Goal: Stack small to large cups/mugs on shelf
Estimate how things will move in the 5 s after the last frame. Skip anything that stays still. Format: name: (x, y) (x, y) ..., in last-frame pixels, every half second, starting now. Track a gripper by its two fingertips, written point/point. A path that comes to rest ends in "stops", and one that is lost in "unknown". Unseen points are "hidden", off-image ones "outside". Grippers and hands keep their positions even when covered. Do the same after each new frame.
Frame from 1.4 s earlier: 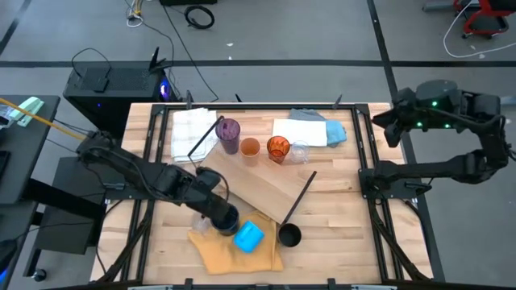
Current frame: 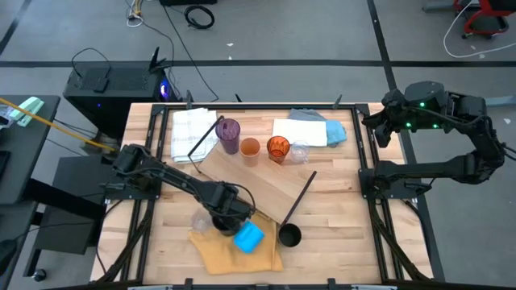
dark blue mug: (226, 221) (226, 217) (231, 213) (247, 191) (258, 185) (259, 192) (258, 188) (264, 180) (270, 178) (269, 175) (269, 172)
robot's left gripper: (216, 210)/(221, 214) (217, 208)/(218, 208) (223, 204)/(224, 205) (243, 184)/(244, 185) (253, 175)/(254, 175) (251, 185)/(252, 186) (258, 174)/(258, 175) (272, 169)/(272, 170) (271, 166)/(271, 167) (272, 163)/(272, 164) (272, 160)/(272, 162)

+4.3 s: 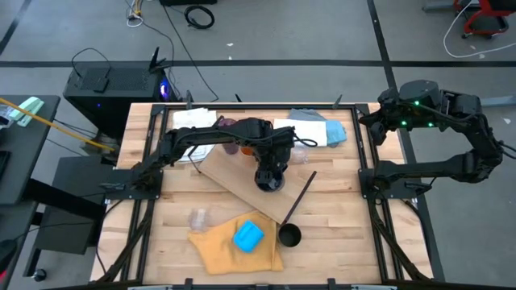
robot's left gripper: (271, 166)/(271, 167) (272, 160)/(271, 161) (272, 162)/(272, 164) (271, 162)/(271, 163) (271, 159)/(271, 161) (273, 157)/(273, 162) (274, 156)/(274, 162) (274, 156)/(273, 163) (285, 152)/(284, 160) (297, 165)/(297, 175) (292, 174)/(293, 185)
robot's right gripper: (357, 122)/(358, 120) (357, 122)/(358, 120) (357, 122)/(358, 120) (357, 122)/(358, 120) (357, 122)/(358, 120) (357, 122)/(358, 120) (357, 122)/(358, 120) (357, 122)/(358, 120) (357, 125)/(359, 123) (329, 142)/(331, 139) (311, 143)/(315, 140)

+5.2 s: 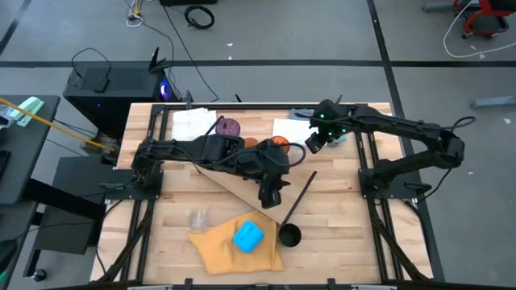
clear plastic cup: (299, 152) (299, 152) (299, 152) (298, 153) (301, 155) (306, 160) (304, 160) (302, 157) (302, 164) (299, 167) (296, 173)
robot's left gripper: (288, 173)/(289, 183) (264, 156)/(266, 167) (248, 143)/(250, 153) (241, 139)/(242, 149) (238, 131)/(240, 140) (238, 130)/(240, 139) (238, 130)/(240, 139) (237, 130)/(240, 139) stops
robot's right gripper: (310, 142)/(313, 139) (303, 145)/(308, 141) (299, 146)/(303, 142) (300, 145)/(301, 144) (307, 147)/(307, 147) (307, 153)/(307, 153) (304, 152)/(304, 152) (302, 151)/(302, 151) (300, 160)/(300, 160) (294, 160)/(294, 160) (291, 172)/(291, 172)

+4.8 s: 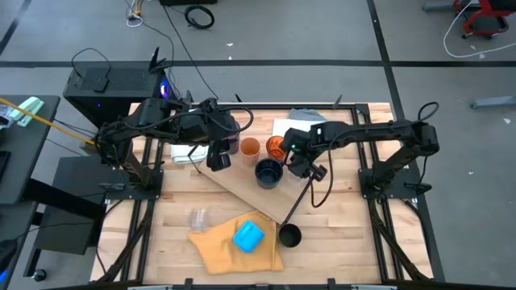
clear plastic cup: (297, 171) (295, 176) (294, 176) (293, 178) (290, 184) stops
robot's left gripper: (234, 131)/(237, 140) (234, 131)/(236, 140) (234, 131)/(236, 140) (234, 131)/(236, 140) (234, 131)/(236, 140) (234, 131)/(236, 140) (233, 131)/(235, 141) (228, 126)/(231, 136) (228, 124)/(231, 134) (241, 120)/(243, 131) (252, 145)/(255, 155)
robot's right gripper: (292, 169)/(292, 169) (290, 174)/(290, 174) (289, 177)/(289, 176) (291, 178)/(288, 176) (290, 183)/(287, 181) (288, 181)/(285, 178) (286, 172)/(283, 169) (280, 136)/(279, 132) (284, 134)/(284, 129) (307, 187)/(305, 182) (324, 228)/(321, 223)

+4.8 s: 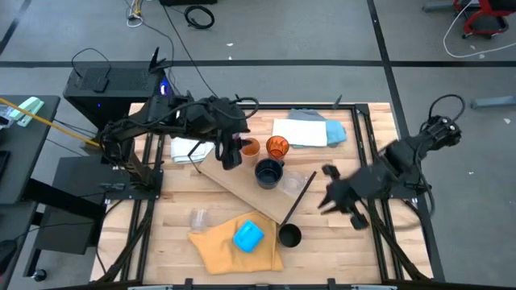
tall black tumbler: (289, 235) (289, 235) (289, 235) (289, 235) (289, 235) (289, 235) (289, 235) (289, 236) (289, 235) (291, 242) (295, 248)
robot's left gripper: (250, 132)/(252, 143) (272, 193)/(275, 203) (284, 228)/(287, 235) (285, 233)/(291, 243) (295, 228)/(302, 235) (281, 227)/(290, 230) (275, 231)/(285, 235) (278, 232)/(288, 236) (278, 230)/(285, 234) (281, 232)/(281, 232) (281, 240)/(282, 240)
robot's right gripper: (321, 214)/(318, 209) (327, 229)/(325, 224) (328, 216)/(328, 210) (332, 221)/(331, 215) (341, 230)/(339, 224) (346, 237)/(344, 231) stops

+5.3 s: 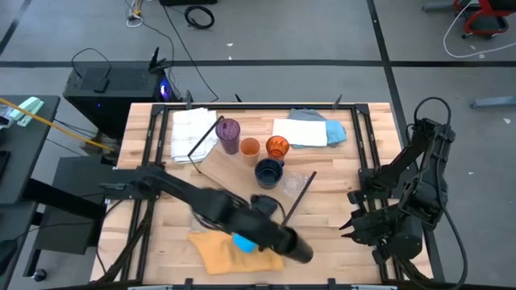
tall black tumbler: (298, 249) (273, 203) (257, 164) (279, 148) (300, 132) (347, 168) (341, 183) (320, 189) (299, 196) (240, 158) (217, 146)
robot's left gripper: (279, 233)/(279, 233) (233, 176)/(234, 176) (237, 158)/(237, 158) (224, 133)/(225, 133) (261, 119)/(261, 119) (319, 154)/(319, 155) (314, 187)/(314, 188) (274, 180)/(274, 181) (287, 179)/(286, 180) (221, 144)/(221, 144) (205, 140)/(205, 140)
robot's right gripper: (342, 236)/(340, 230) (342, 236)/(340, 230) (341, 235)/(339, 229) (341, 234)/(339, 228) (329, 221)/(328, 215) (331, 223)/(330, 217) (336, 227)/(335, 221) (341, 234)/(340, 228) (343, 236)/(341, 230) (332, 228)/(331, 222) (315, 213)/(316, 207)

